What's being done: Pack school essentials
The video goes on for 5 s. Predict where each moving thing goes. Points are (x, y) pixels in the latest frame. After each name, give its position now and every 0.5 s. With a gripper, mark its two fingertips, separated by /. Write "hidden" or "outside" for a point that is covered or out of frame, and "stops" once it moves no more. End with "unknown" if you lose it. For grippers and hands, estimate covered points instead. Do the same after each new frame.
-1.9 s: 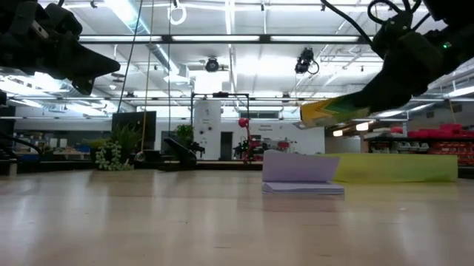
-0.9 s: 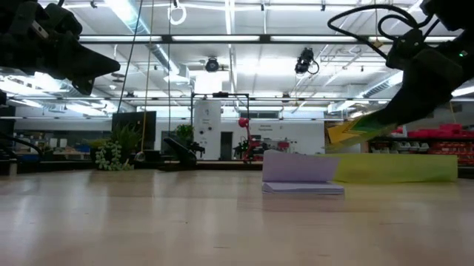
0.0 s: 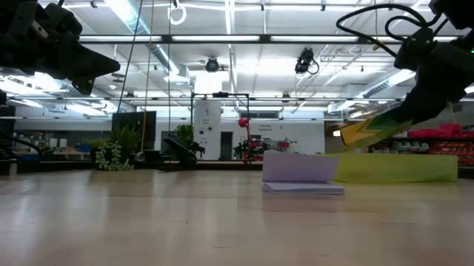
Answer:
yellow and green crayon box: (373, 130) (373, 138) (372, 147) (373, 155) (380, 159) (385, 165) stops
robot's right gripper: (395, 119)/(391, 130) (388, 126)/(385, 132) (381, 137)/(380, 141) (388, 149)/(384, 149) (394, 158)/(392, 157) (394, 161)/(391, 159) (379, 148)/(384, 140) (358, 127)/(366, 125) (333, 134)/(339, 132) (278, 121)/(288, 122) (246, 124)/(248, 122)

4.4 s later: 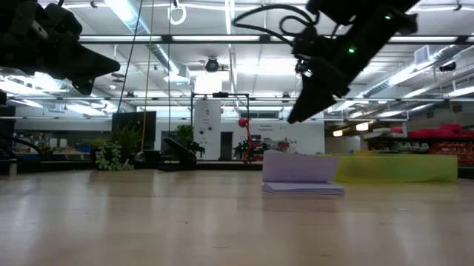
lavender notepad: (302, 177) (302, 177) (302, 177) (305, 177) (320, 177) (335, 177) (347, 177) (347, 178) (347, 180) (348, 183) (350, 183)
robot's right gripper: (290, 122)/(299, 122) (250, 123)/(254, 125) (239, 123)/(244, 109) (224, 141)/(241, 117) (221, 166)/(246, 141) (279, 184)/(298, 156) (371, 181)/(362, 143) (298, 145)/(316, 126) (322, 178)/(331, 150) (340, 194)/(346, 162) (350, 195)/(352, 168)

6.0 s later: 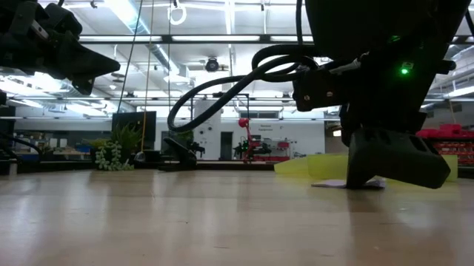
lavender notepad: (350, 183) (351, 174) (353, 164) (354, 165) (357, 165) (358, 166) (355, 166) (354, 166) (353, 166) (352, 166) (344, 162)
robot's left gripper: (120, 68)/(119, 67) (120, 68)/(119, 67) (120, 68)/(118, 66) (120, 68)/(119, 66) (120, 68)/(119, 66) (120, 68)/(119, 66) (133, 89)/(132, 88) (153, 105)/(153, 105) (179, 125)/(178, 126) (220, 142)/(215, 152) (259, 146)/(252, 160)
robot's right gripper: (354, 188)/(354, 188) (352, 169)/(352, 169) (351, 152)/(351, 151) (350, 152)/(350, 152) (357, 154)/(357, 154) (357, 154)/(357, 154) (353, 156)/(353, 156) (353, 156)/(353, 156) (352, 156)/(352, 156) (353, 157)/(353, 157) (346, 150)/(346, 150)

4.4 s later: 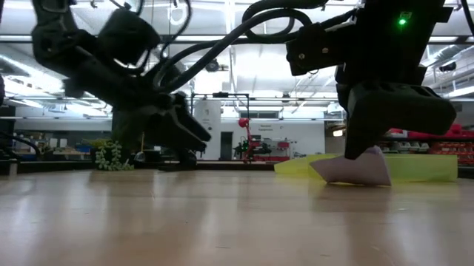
lavender notepad: (353, 166) (346, 163) (338, 160) (333, 158) (331, 159) (329, 160) (330, 157) (347, 160) (358, 129) (369, 106) (377, 117)
robot's left gripper: (211, 139)/(207, 148) (251, 144)/(245, 157) (281, 152)/(276, 166) (298, 136)/(292, 147) (299, 157)/(295, 166) (299, 158)/(299, 158) (302, 155)/(302, 155) (319, 151)/(319, 151) (353, 97)/(353, 97) (351, 99)/(351, 99) (369, 118)/(369, 119)
robot's right gripper: (352, 157)/(352, 157) (348, 150)/(348, 150) (339, 150)/(339, 150) (329, 142)/(329, 142) (325, 142)/(325, 142) (324, 142)/(324, 142) (333, 129)/(334, 119) (350, 41)/(353, 41) (364, 40)/(367, 42) (363, 26)/(365, 28) (362, 25)/(365, 27)

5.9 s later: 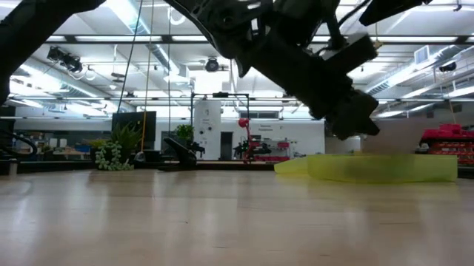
lavender notepad: (392, 137) (389, 143) (387, 149) (380, 158) (376, 160) (373, 163) (372, 165) (369, 166) (366, 165) (363, 163) (363, 167)
robot's left gripper: (374, 125)/(375, 125) (381, 133)/(381, 133) (370, 139)/(371, 139) (366, 149)/(367, 153) (361, 150)/(361, 151) (357, 156)/(357, 157) (358, 160)/(357, 161) (359, 159)/(358, 160) (350, 152)/(349, 153) (354, 146)/(347, 155) (335, 142)/(329, 152)

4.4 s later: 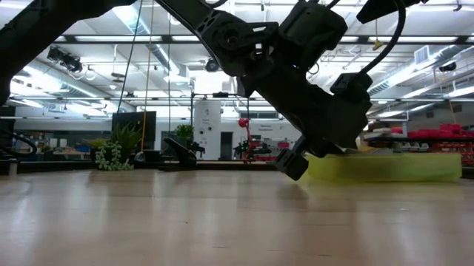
robot's left gripper: (353, 147)/(347, 155) (343, 143)/(336, 153) (323, 127)/(320, 132) (313, 115)/(312, 115) (305, 113)/(305, 114) (303, 57)/(303, 57) outside outside outside outside (194, 25)/(194, 25)
robot's right gripper: (359, 21)/(361, 23) (359, 21)/(361, 23) (359, 21)/(361, 23) (372, 16)/(374, 19) (380, 33)/(381, 34) outside outside outside outside outside outside

